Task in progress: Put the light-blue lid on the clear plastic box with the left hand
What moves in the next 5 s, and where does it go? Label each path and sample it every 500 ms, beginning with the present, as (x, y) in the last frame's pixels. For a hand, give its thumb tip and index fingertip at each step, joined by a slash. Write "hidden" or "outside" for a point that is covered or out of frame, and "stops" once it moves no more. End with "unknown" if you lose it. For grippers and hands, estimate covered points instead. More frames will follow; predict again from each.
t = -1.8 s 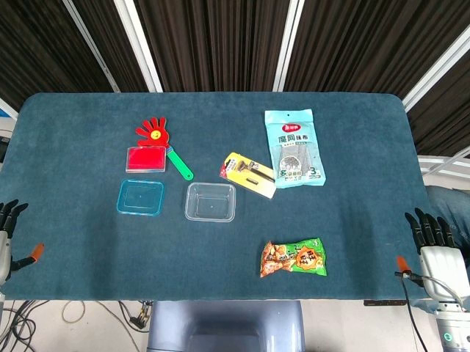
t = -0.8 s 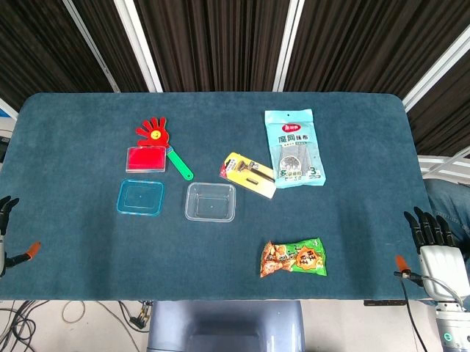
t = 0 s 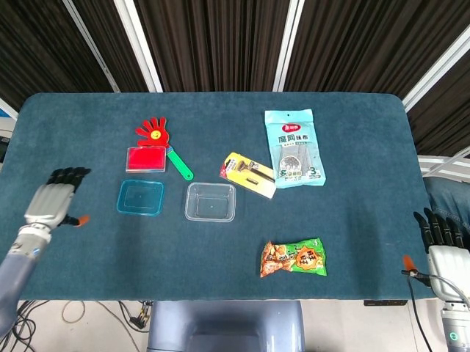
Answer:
light-blue lid: (140, 197) (140, 198) (140, 198) (140, 197) (143, 197) (143, 197) (143, 197) (144, 197) (143, 194) (142, 188) (165, 178)
left robot hand: (88, 218)/(91, 170) (123, 218)/(134, 175) (130, 219)/(142, 177) (132, 215)/(145, 175) (137, 217)/(152, 178) (139, 218)/(156, 178) (140, 218)/(156, 178) (140, 217)/(156, 177) (139, 215)/(154, 175) (138, 210)/(153, 170) (160, 200)/(177, 157)
right robot hand: (406, 256)/(414, 213) (409, 255)/(419, 212) (410, 256)/(420, 212) (410, 255)/(421, 212) (410, 254)/(422, 212) (410, 255)/(422, 212) (411, 255)/(424, 212) stops

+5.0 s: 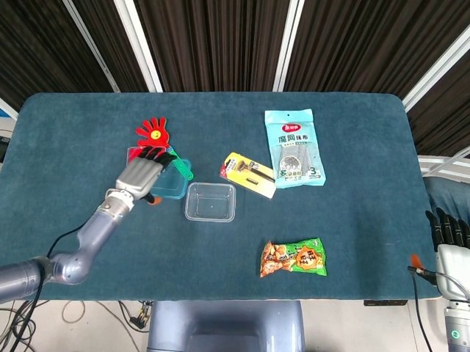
light-blue lid: (165, 178) (213, 189) (217, 198) (213, 199) stops
left robot hand: (160, 200)/(177, 157) (203, 211)/(225, 167) (211, 221)/(227, 177) (206, 221)/(220, 177) (204, 221)/(218, 178) stops

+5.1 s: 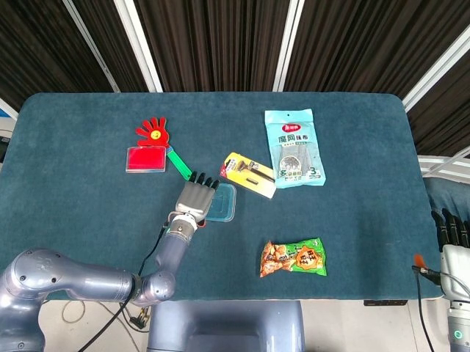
left robot hand: (204, 224)/(218, 180) (205, 224)/(220, 181) (204, 224)/(220, 180) (206, 223)/(222, 179) (206, 223)/(222, 179) (206, 221)/(222, 177) (207, 221)/(222, 177) (207, 221)/(224, 177) (208, 223)/(225, 179) (208, 221)/(224, 177) (210, 215)/(228, 175)

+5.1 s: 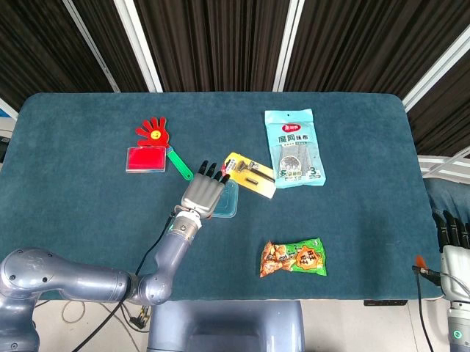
left robot hand: (211, 213)/(229, 175) (214, 197)/(224, 173) (216, 195)/(225, 176) (218, 202)/(227, 182) (216, 206)/(227, 184) (216, 205)/(226, 184) (214, 205)/(225, 185) stops

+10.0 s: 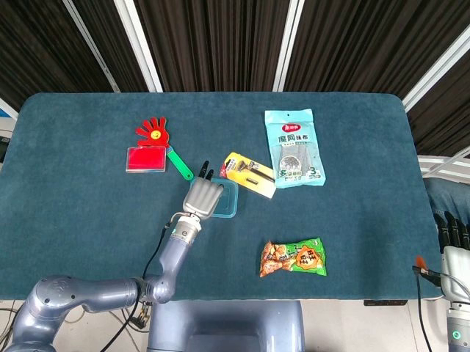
left robot hand: (211, 208)/(222, 189) (209, 207)/(221, 188) (210, 208)/(224, 180) (218, 194)/(231, 161) (225, 189)/(240, 163) (227, 190)/(240, 169) (229, 195)/(242, 173) (231, 196)/(244, 176) (229, 195)/(242, 175) (226, 193)/(240, 168) (223, 189)/(239, 156)

